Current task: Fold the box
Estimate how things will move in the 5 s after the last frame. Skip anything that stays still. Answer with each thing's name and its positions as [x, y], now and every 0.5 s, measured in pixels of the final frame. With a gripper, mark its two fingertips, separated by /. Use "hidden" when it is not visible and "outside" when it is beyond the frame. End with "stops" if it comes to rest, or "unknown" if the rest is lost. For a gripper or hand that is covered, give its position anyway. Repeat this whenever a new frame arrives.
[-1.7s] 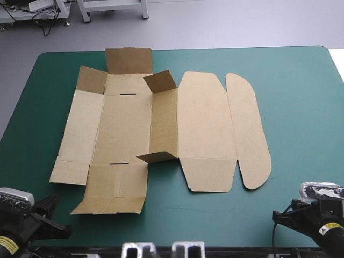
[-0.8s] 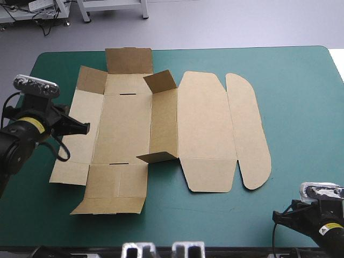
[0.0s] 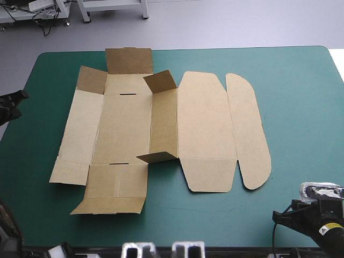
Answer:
brown cardboard box: [159, 133] [159, 133] [159, 133] [159, 133] [161, 133] [173, 132] [187, 137] [195, 147] [198, 156] [205, 162] [207, 161]
left gripper: [28, 96]/[21, 114] [40, 114]/[24, 130] [58, 128]/[38, 141] [82, 137]/[65, 146] [89, 140]/[81, 144] [100, 122]/[97, 122] [123, 97]/[120, 95] [150, 83]/[149, 80] [177, 85]/[177, 81] [189, 95]/[189, 92] [189, 95]/[189, 92]
right gripper: [293, 202]/[297, 200] [293, 202]/[297, 200] [293, 202]/[297, 200] [293, 202]/[297, 200] [293, 202]/[297, 200] [293, 202]/[297, 200] [293, 202]/[297, 200] [293, 201]/[297, 199] [298, 192]/[301, 190] [308, 151]/[311, 148] [306, 98]/[308, 95]

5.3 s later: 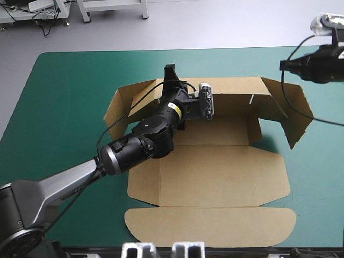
left gripper: [190, 92]/[189, 89] [190, 95]/[190, 92] [190, 97]/[190, 94] [190, 96]/[189, 93] [190, 95]/[189, 92] [188, 99]/[188, 96] stops
right gripper: [300, 71]/[302, 69] [279, 63]/[281, 61] [272, 76]/[273, 73] [272, 83]/[273, 80] [272, 89]/[273, 87] [269, 95]/[270, 92] [268, 100]/[269, 97] [264, 112]/[265, 110] [258, 128]/[259, 126] [258, 135]/[258, 132] [261, 140]/[261, 137]

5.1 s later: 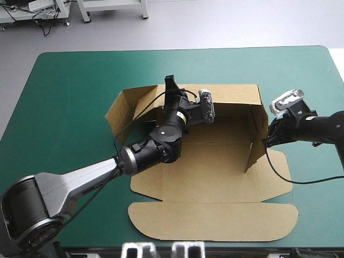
brown cardboard box: [205, 162] [205, 162] [205, 162] [205, 161] [206, 160] [207, 159] [206, 157] [206, 156] [204, 155] [204, 154] [205, 152]
left gripper: [189, 99]/[188, 96] [190, 99]/[189, 96] [190, 99]/[189, 96] [189, 99]/[188, 96] [188, 99]/[187, 96] [187, 99]/[186, 96] [185, 98]/[185, 95] [184, 98]/[183, 95] stops
right gripper: [262, 141]/[262, 138] [258, 139]/[258, 136] [268, 132]/[268, 130] [259, 128]/[259, 125] [249, 124]/[249, 121] [240, 120]/[240, 117] [238, 117]/[238, 114] [237, 115]/[237, 112] [237, 114]/[237, 111] [238, 112]/[238, 109] [237, 107]/[237, 104]

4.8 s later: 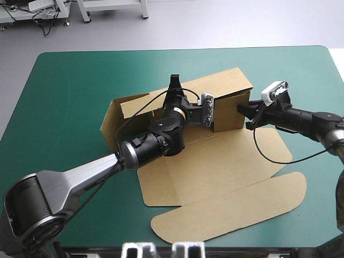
brown cardboard box: [205, 153] [206, 151] [206, 149] [206, 149] [201, 150] [196, 152] [198, 157] [200, 163] [202, 169] stops
left gripper: [182, 98]/[181, 95] [181, 98]/[181, 95] [181, 98]/[180, 95] [182, 108]/[182, 90] [193, 105]/[190, 78] [205, 102]/[199, 67] [159, 95]/[160, 73] [112, 88]/[119, 81] [64, 81]/[78, 89] [56, 90]/[67, 97] [52, 101]/[58, 105]
right gripper: [238, 109]/[238, 106] [237, 104]/[237, 101] [235, 101]/[235, 98] [235, 102]/[236, 98] [234, 104]/[235, 100] [233, 106]/[234, 103] [237, 107]/[238, 105] [241, 108]/[243, 108] [245, 108]/[247, 110] [250, 100]/[257, 103] [255, 91]/[266, 95]

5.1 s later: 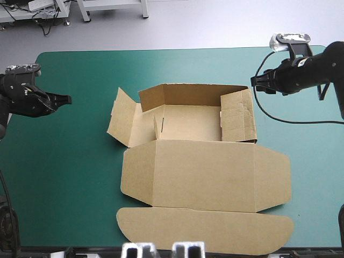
brown cardboard box: [203, 168] [203, 168] [203, 168] [203, 170] [195, 155] [184, 135] [185, 128] [188, 125] [190, 123] [188, 122] [182, 123]
left gripper: [51, 104]/[56, 108] [55, 107]/[59, 109] [58, 108]/[61, 110] [59, 107]/[63, 109] [72, 96]/[74, 98] [91, 77]/[91, 81] [108, 73]/[108, 77] [119, 72]/[119, 76] [129, 79]/[129, 82] [133, 81]/[133, 85] [130, 84]/[129, 89]
right gripper: [257, 89]/[269, 93] [247, 107]/[261, 111] [240, 117]/[256, 119] [239, 118]/[248, 119] [242, 103]/[247, 104] [243, 84]/[247, 85] [241, 77]/[245, 78] [235, 71]/[239, 72] [235, 70]/[239, 71] [230, 71]/[234, 72] [223, 73]/[226, 74]

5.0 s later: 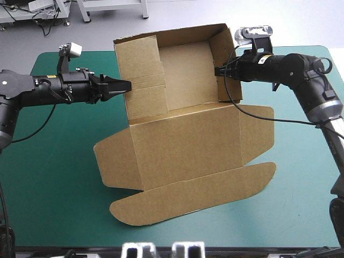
brown cardboard box: [184, 123] [163, 129] [167, 140] [171, 151] [175, 165] [180, 172] [184, 171] [186, 169] stops
left gripper: [131, 84]/[131, 88] [115, 86]/[106, 94] [118, 92]/[108, 99] [122, 97]/[112, 104] [135, 110]/[125, 114] [145, 115]/[135, 118] [147, 116]/[138, 118] [153, 115]/[136, 113] [149, 105]/[129, 101] [122, 61]/[107, 68] [90, 88]/[73, 91]
right gripper: [224, 73]/[228, 74] [204, 82]/[208, 83] [211, 91]/[215, 92] [218, 99]/[223, 100] [222, 112]/[226, 113] [222, 117]/[227, 117] [222, 118]/[227, 118] [221, 115]/[234, 113] [221, 102]/[240, 99] [227, 88]/[246, 87] [227, 98]/[245, 96]

